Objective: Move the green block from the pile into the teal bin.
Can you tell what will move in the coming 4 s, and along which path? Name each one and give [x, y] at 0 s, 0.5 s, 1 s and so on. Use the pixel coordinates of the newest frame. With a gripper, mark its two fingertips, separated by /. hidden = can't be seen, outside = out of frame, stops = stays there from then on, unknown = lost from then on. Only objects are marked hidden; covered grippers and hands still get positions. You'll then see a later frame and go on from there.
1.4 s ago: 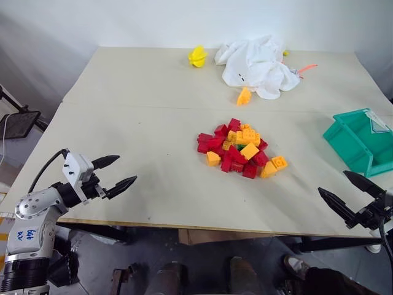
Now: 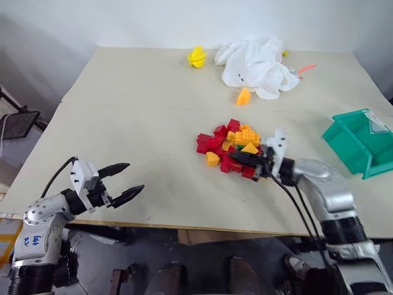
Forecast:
green block: [241, 146] hidden [247, 146] [242, 145] [243, 144] [243, 144] [265, 143] [323, 142] [381, 141]
yellow square block: [249, 151] hidden [286, 158] [281, 156] [282, 156] [283, 156] [281, 156] stops
long yellow studded block: [247, 137] [254, 134] [265, 133] [264, 131] [264, 130] hidden hidden hidden [262, 131]
left gripper: [130, 164]/[144, 186] [143, 158]/[156, 182] [156, 154]/[167, 178] [155, 152]/[166, 177] [157, 151]/[168, 175] [165, 151]/[175, 177] [177, 147]/[187, 175] [194, 138]/[204, 168] [212, 129]/[222, 160]
right gripper: [228, 154]/[230, 152] [246, 146]/[249, 144] [274, 150]/[277, 147] [319, 173]/[334, 160] [274, 159]/[287, 142] [241, 148]/[251, 133] [263, 145]/[268, 136] [323, 143]/[325, 135] [383, 141]/[383, 135]

